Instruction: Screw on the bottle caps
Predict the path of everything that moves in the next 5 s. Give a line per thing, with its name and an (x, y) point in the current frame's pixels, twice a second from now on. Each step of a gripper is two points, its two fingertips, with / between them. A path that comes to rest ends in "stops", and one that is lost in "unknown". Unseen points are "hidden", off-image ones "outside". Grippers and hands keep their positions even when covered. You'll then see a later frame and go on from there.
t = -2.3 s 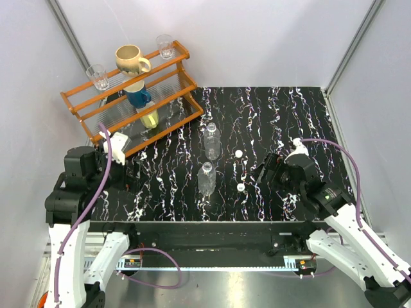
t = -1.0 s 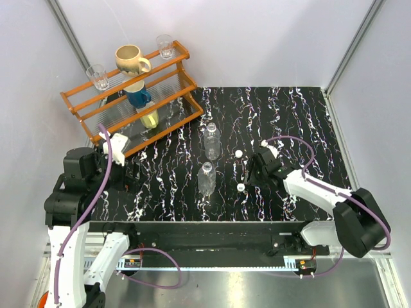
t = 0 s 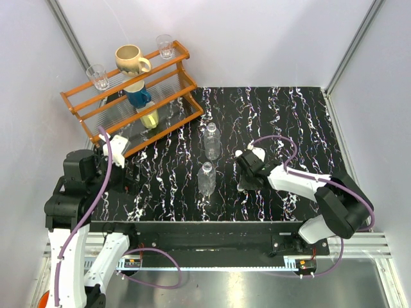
white bottle cap: (241, 187) (241, 184) (235, 171) (212, 158) (191, 150) (182, 147) (179, 149) (176, 150) (173, 150) stops
left gripper: (136, 193)/(142, 178) (136, 191)/(142, 176) (135, 182)/(146, 166) (147, 171)/(160, 157) (160, 163)/(171, 150) (168, 158)/(178, 147) (169, 157)/(179, 147) (170, 155)/(177, 147) (170, 153)/(174, 146) stops
right gripper: (245, 191)/(239, 184) (243, 187)/(239, 181) (237, 175)/(234, 167) (214, 162)/(213, 155) (193, 154)/(192, 147) (184, 151)/(184, 143) (181, 153)/(181, 145) (179, 154)/(178, 146) (176, 154)/(175, 146) (175, 155)/(174, 145) (182, 160)/(178, 148)

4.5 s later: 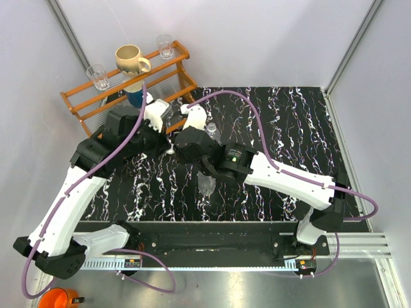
white bottle cap: (171, 150) (171, 151) (190, 141) (184, 145) (182, 148) (182, 149) (181, 151) (179, 153) (186, 151) (216, 153) (235, 156)
left gripper: (168, 153)/(171, 146) (169, 154)/(172, 148) (188, 141)/(191, 137) (183, 146)/(186, 141) (181, 148)/(184, 143) (181, 149)/(184, 144) (179, 151)/(183, 146) (178, 152)/(181, 148) (178, 153)/(185, 145) (186, 162)/(194, 155) (181, 174)/(192, 166)
right gripper: (175, 155)/(174, 145) (182, 160)/(178, 148) (199, 169)/(210, 154) (187, 165)/(203, 149) (178, 165)/(197, 148) (174, 165)/(193, 147) (173, 161)/(189, 146) (174, 158)/(186, 147) (181, 156)/(192, 147) (211, 158)/(221, 150) (231, 161)/(240, 153)

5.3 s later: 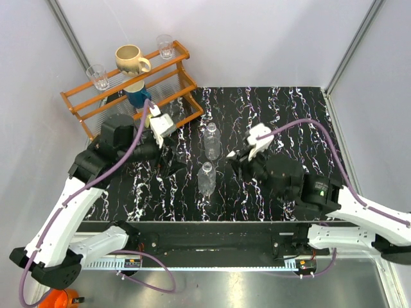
white bottle cap: (232, 155) hidden hidden hidden hidden hidden (236, 193) (237, 194) stops
left gripper: (170, 176)/(186, 166) (178, 187)/(190, 173) (184, 193)/(193, 179) (185, 193)/(195, 181) (183, 196)/(193, 183) (182, 199)/(193, 187) (182, 198)/(193, 187) stops
right gripper: (229, 160)/(237, 153) (240, 163)/(240, 155) (243, 170)/(239, 161) (233, 182)/(230, 172) (222, 181)/(219, 172) (224, 186)/(220, 179) (238, 193)/(232, 190) (241, 193)/(232, 191) (244, 193)/(232, 191) (242, 191)/(232, 189) (239, 190)/(231, 185)

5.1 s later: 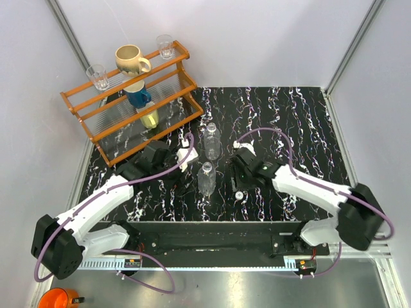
clear plastic bottle: (206, 179) (206, 179) (206, 179) (206, 179) (203, 179) (201, 180) (199, 182) (197, 184) (194, 180) (194, 175) (192, 176)
left gripper: (181, 196)/(193, 184) (181, 194)/(193, 185) (179, 194)/(192, 186) (176, 196)/(191, 188) (176, 197)/(191, 190) (175, 198)/(191, 192) (175, 199)/(190, 194) (175, 201)/(190, 195) (174, 201)/(190, 192) (175, 198)/(190, 189) (170, 197)/(186, 188)
right gripper: (239, 190)/(231, 185) (225, 183)/(216, 175) (216, 182)/(207, 172) (210, 182)/(201, 171) (207, 180)/(197, 171) (208, 178)/(199, 170) (214, 177)/(206, 169) (220, 175)/(213, 167) (219, 170)/(212, 163) (220, 169)/(214, 160) (225, 176)/(217, 163)

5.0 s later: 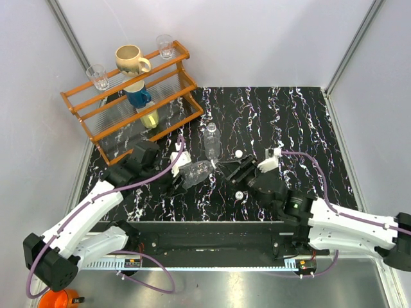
clear plastic bottle: (192, 176) (175, 193) (162, 203) (152, 216) (148, 225) (148, 225) (146, 224) (143, 223) (141, 222) (152, 214) (169, 205)
left gripper: (170, 197)/(186, 188) (164, 205)/(179, 192) (159, 202)/(175, 190) (142, 195)/(161, 186) (131, 194)/(149, 187) (129, 197)/(148, 188) (128, 197)/(147, 188) (128, 197)/(147, 188) (128, 198)/(147, 189) (128, 199)/(148, 190) (136, 199)/(155, 189)
right gripper: (226, 177)/(217, 163) (236, 201)/(232, 190) (227, 209)/(223, 200) (219, 207)/(216, 195) (197, 216)/(188, 202) (186, 231)/(172, 220) (183, 238)/(166, 226) (177, 240)/(160, 229) (172, 239)/(157, 228) (182, 231)/(169, 222) (200, 223)/(186, 214)

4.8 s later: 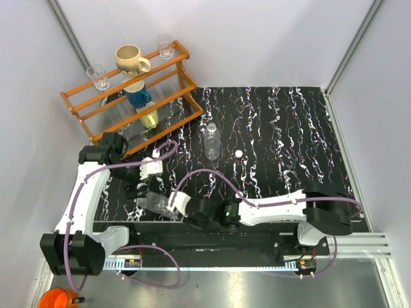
clear plastic bottle: (162, 206) (184, 202) (191, 201) (190, 201) (189, 199) (184, 202) (184, 204) (184, 202) (183, 201) (184, 196) (185, 195)
left gripper: (128, 200)/(148, 191) (154, 196)/(170, 187) (161, 199)/(177, 186) (158, 201)/(174, 190) (158, 201)/(174, 189) (160, 206)/(176, 192) (160, 209)/(176, 194) (161, 208)/(177, 194) (163, 209)/(176, 194) (164, 207)/(176, 191) (165, 207)/(176, 190)
right gripper: (193, 225)/(180, 216) (216, 218)/(200, 208) (221, 219)/(205, 208) (222, 220)/(207, 206) (223, 216)/(209, 200) (220, 214)/(209, 197) (220, 214)/(209, 196) (221, 211)/(211, 193) (226, 201)/(218, 185) (235, 200)/(233, 187) (233, 203)/(229, 191)

